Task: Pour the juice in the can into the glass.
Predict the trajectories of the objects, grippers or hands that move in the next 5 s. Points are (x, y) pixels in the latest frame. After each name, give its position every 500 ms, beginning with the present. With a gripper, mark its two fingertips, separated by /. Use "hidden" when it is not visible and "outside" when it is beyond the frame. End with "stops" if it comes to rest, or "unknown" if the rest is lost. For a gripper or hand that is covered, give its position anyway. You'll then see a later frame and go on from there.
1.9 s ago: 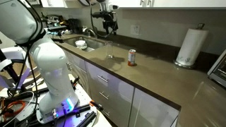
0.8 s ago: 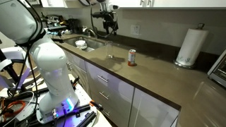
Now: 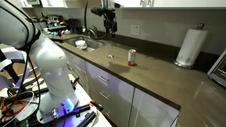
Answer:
gripper: (113, 37)/(108, 34) (119, 39)/(116, 32) (128, 40)/(127, 30) (131, 41)/(131, 30) (131, 38)/(132, 27) (133, 37)/(136, 24) (133, 38)/(138, 27) (134, 43)/(140, 33) (133, 47)/(139, 39) (133, 47)/(139, 39) (130, 50)/(137, 43)

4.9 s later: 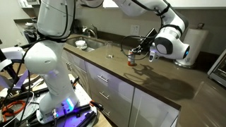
gripper: (130, 49)/(137, 42) (132, 51)/(140, 45) (136, 49)/(143, 44) (136, 49)/(143, 46) (134, 52)/(140, 49) (132, 52)/(138, 49) (130, 51)/(136, 48) (129, 51)/(134, 47) (129, 51)/(134, 47) stops

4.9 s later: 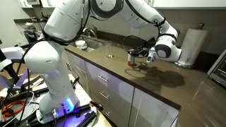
orange and white juice can: (132, 58) (132, 58) (132, 58) (132, 58) (131, 58) (131, 58) (130, 58) (129, 58) (126, 57) (124, 57) (124, 55)
gripper: (128, 52)/(134, 49) (128, 52)/(134, 49) (127, 52)/(133, 49) (127, 53)/(132, 50) (126, 52)/(131, 50) (126, 52)/(129, 50) (126, 52)/(129, 50) (124, 51)/(127, 50) (120, 51)/(124, 49) (118, 50)/(122, 49) (118, 50)/(122, 48)

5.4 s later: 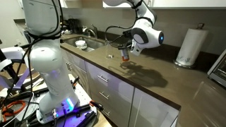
orange and white juice can: (124, 53) (124, 49) stops
gripper: (118, 48)/(122, 46) (116, 44)/(120, 42) stops

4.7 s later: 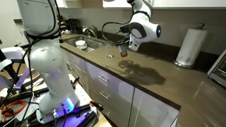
orange and white juice can: (122, 49) (122, 49) (121, 49) (119, 48) (117, 46) (115, 43) stops
gripper: (115, 44)/(119, 42) (115, 44)/(119, 43) (114, 44)/(117, 43) (112, 44)/(116, 43) (110, 41)/(113, 40) (107, 38)/(111, 37) stops

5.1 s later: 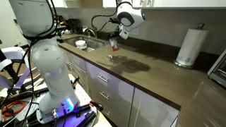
orange and white juice can: (114, 43) (113, 44) (113, 44) (112, 43) (111, 42) (110, 41) (109, 40) (109, 40) stops
gripper: (107, 40)/(110, 39) (107, 40)/(110, 39) (106, 40)/(110, 39) (105, 40)/(109, 40) (104, 39)/(108, 39) (103, 39)/(107, 39) (102, 39)/(106, 39) (102, 39)/(106, 40) stops

